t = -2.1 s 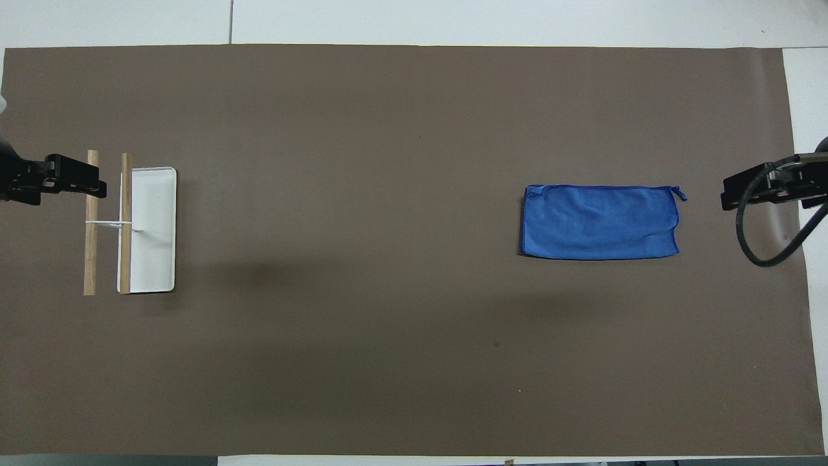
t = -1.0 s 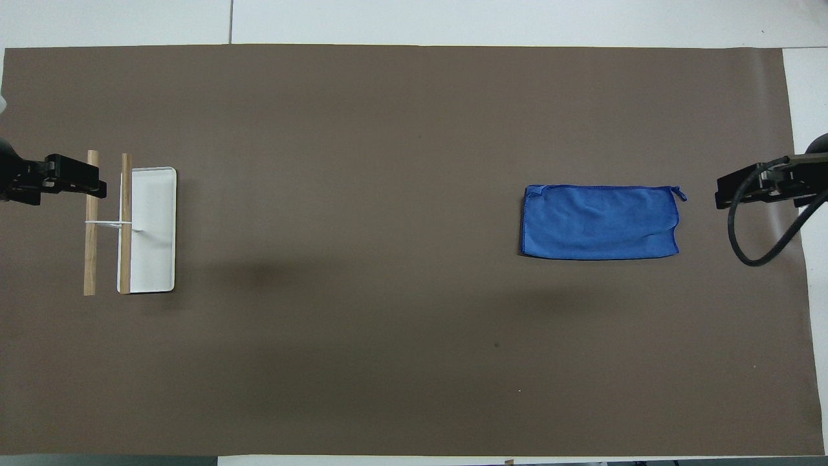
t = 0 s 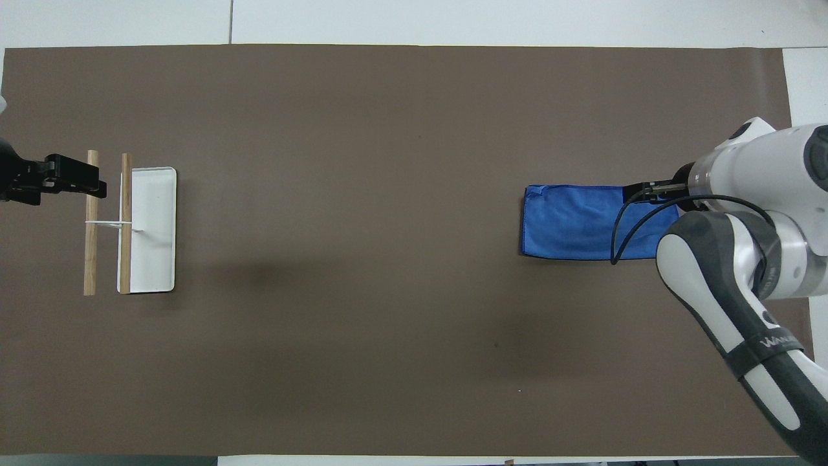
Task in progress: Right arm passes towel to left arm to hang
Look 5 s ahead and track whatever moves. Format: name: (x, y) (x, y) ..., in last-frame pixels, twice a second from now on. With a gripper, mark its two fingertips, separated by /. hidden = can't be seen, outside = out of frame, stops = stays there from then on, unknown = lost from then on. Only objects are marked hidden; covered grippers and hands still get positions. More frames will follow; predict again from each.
blue towel: (600, 221) (600, 221) (601, 220) (602, 219) (581, 190) (524, 157) (437, 152) (353, 149) (333, 151) (332, 149) (316, 153)
robot's left gripper: (100, 190)/(37, 198) (100, 190)/(37, 198) (100, 190)/(37, 198) (100, 190)/(37, 198) (100, 190)/(37, 198) (104, 190)/(41, 197) (131, 190)/(71, 202) (238, 173)/(202, 216) (277, 154)/(271, 210) (311, 153)/(313, 199) (310, 162)/(311, 163)
robot's right gripper: (681, 194)/(629, 196) (650, 212)/(604, 215) (641, 219)/(602, 221) (621, 217)/(617, 217) (607, 184)/(604, 185) (534, 150)/(531, 149) (436, 140)/(434, 137) (362, 131)/(360, 127) (340, 136)/(338, 132) (341, 132)/(339, 128) (324, 139)/(323, 135)

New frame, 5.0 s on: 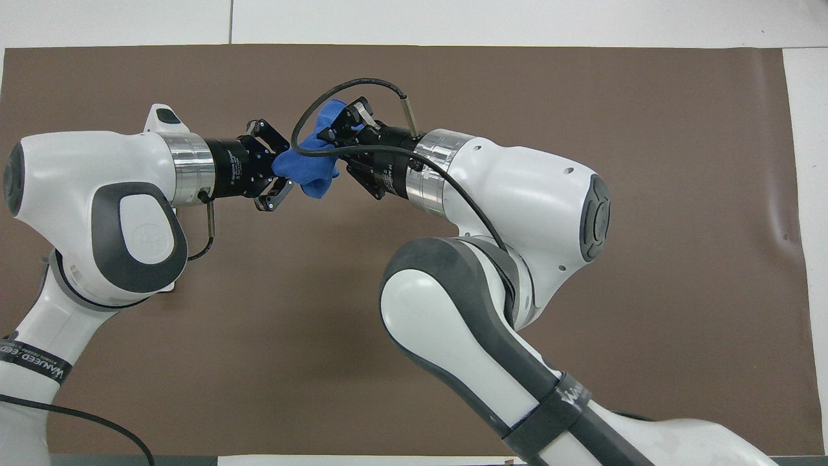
blue towel: (314, 153) (307, 152) (293, 170) (194, 176) (142, 189) (103, 198) (98, 203) (106, 205) (126, 203) stops
robot's left gripper: (309, 160)/(309, 161) (275, 144)/(275, 145) (236, 143)/(236, 144) (163, 119)/(162, 120) (90, 147)/(90, 148) (19, 179)/(19, 180) outside/(1, 193) (5, 209)/(7, 212) outside (63, 119)/(50, 176) (101, 131)/(58, 172)
robot's right gripper: (325, 139)/(323, 135) (328, 139)/(327, 135) (355, 142)/(342, 110) (493, 132)/(453, 100) (663, 150)/(605, 146) (821, 180)/(744, 179) (792, 189)/(718, 185) (798, 195)/(723, 190) (796, 198)/(721, 193) (796, 200)/(720, 195) (799, 205)/(723, 199)

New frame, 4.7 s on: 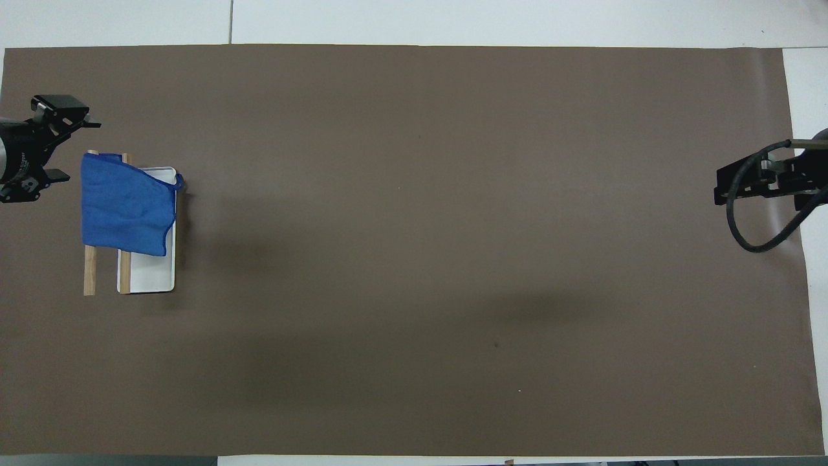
robot's left gripper: (87, 121)/(61, 172) (100, 137)/(50, 174) (107, 180)/(45, 195) (96, 198)/(32, 207) (74, 207)/(10, 213) (78, 211)/(14, 216) (76, 208)/(11, 216) stops

